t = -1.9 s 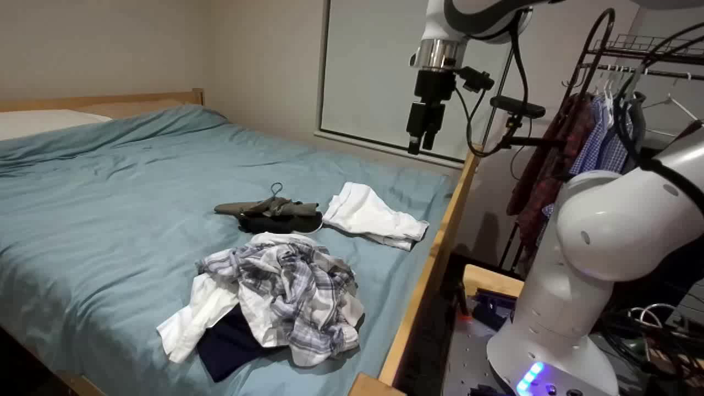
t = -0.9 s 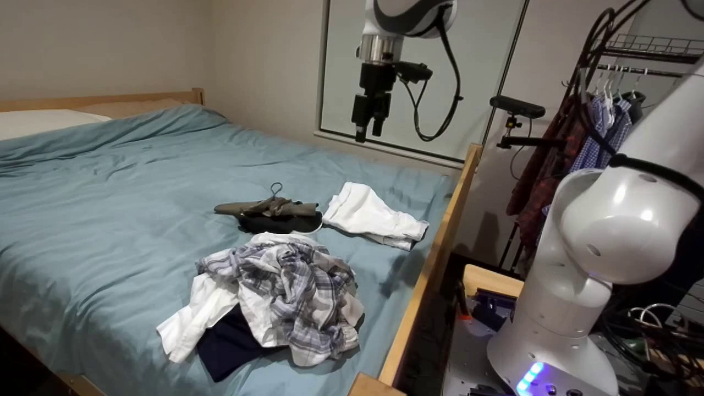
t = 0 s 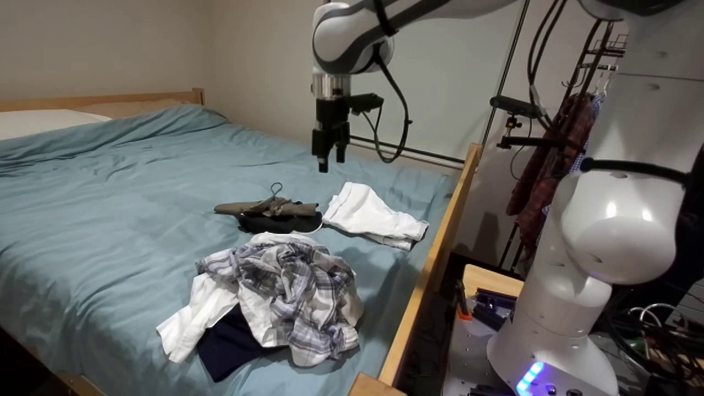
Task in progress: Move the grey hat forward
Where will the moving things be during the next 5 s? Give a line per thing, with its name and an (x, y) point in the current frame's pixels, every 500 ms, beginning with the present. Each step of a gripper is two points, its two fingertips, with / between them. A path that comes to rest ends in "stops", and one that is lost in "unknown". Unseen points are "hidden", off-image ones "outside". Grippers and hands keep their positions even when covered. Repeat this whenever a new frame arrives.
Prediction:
gripper: (340, 164)/(324, 173) (296, 207)/(281, 216) (296, 217)/(280, 228) (300, 205)/(283, 215) (335, 179)/(317, 188) (331, 175)/(313, 184) (321, 158)/(303, 167) (309, 177)/(294, 186) (292, 198)/(277, 206) (288, 210)/(273, 219) (297, 206)/(279, 214)

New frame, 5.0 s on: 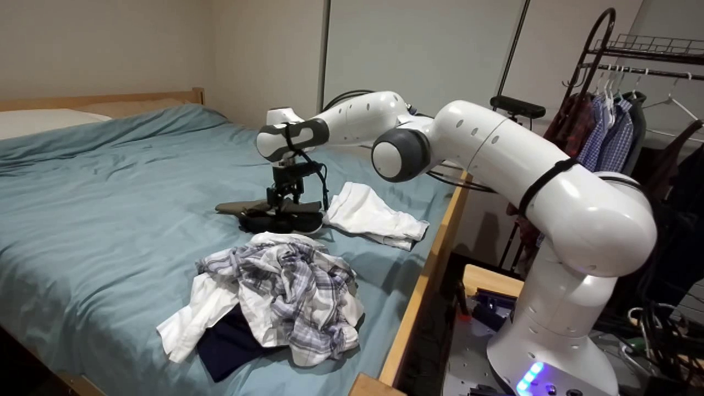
grey hat: (267, 208) (267, 207) (263, 205) (246, 205) (238, 207) (239, 210) (243, 212) (247, 214) (247, 220) stops
gripper: (297, 206)/(279, 214) (295, 208)/(286, 213) (289, 209)/(286, 211) (269, 219)/(266, 220) (257, 224)/(253, 225) (260, 225)/(252, 226) (277, 225)/(258, 229) (275, 230)/(266, 232) (274, 240)/(272, 240) stops

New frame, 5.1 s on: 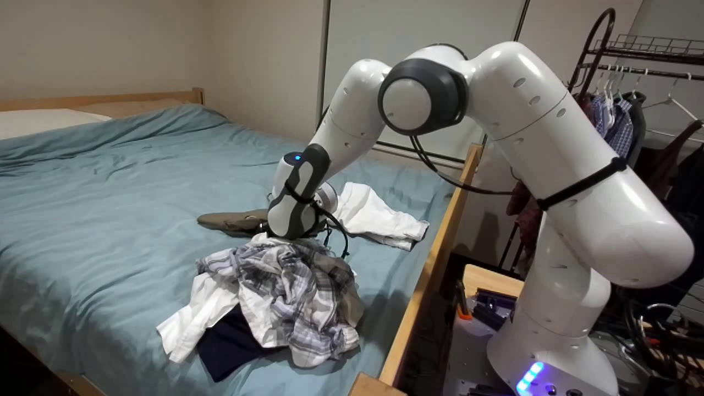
grey hat: (250, 224) (249, 231) (269, 246) (284, 250) stops
plaid shirt: (286, 296) (287, 299) (296, 317) (303, 323) stops
gripper: (277, 244)/(275, 244) (279, 249)/(277, 249) (304, 275)/(302, 275) (330, 285)/(324, 285) (334, 280)/(311, 282) (330, 258)/(293, 254) (326, 238)/(290, 231) (341, 236)/(304, 233) (405, 218)/(369, 226) (423, 209)/(385, 219) (427, 177)/(392, 198)

